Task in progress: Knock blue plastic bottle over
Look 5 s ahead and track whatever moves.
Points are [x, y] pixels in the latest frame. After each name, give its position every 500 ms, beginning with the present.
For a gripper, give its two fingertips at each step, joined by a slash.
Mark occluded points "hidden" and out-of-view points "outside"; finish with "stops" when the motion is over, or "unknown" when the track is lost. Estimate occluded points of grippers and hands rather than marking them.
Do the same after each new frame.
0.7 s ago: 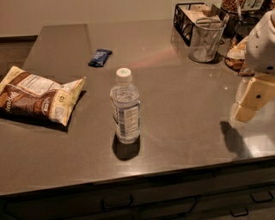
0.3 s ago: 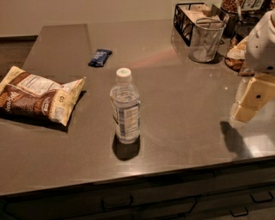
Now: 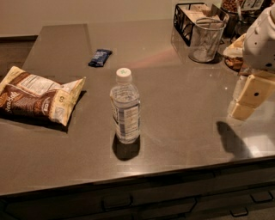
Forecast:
clear plastic bottle with blue label: [126, 108] [126, 108] [126, 108] [126, 108] [126, 108] [126, 108] [126, 106] [130, 100] [139, 88] [145, 79] [144, 80]
robot gripper: [232, 123]/[224, 53] [209, 120]/[202, 50] [182, 122]/[177, 53] [157, 128]/[153, 60] [142, 135]/[135, 67] [126, 132]/[124, 78] [120, 123]/[120, 85] [122, 111]/[123, 85] [131, 98]/[131, 77] [137, 88]/[138, 71] [136, 90]/[137, 73]

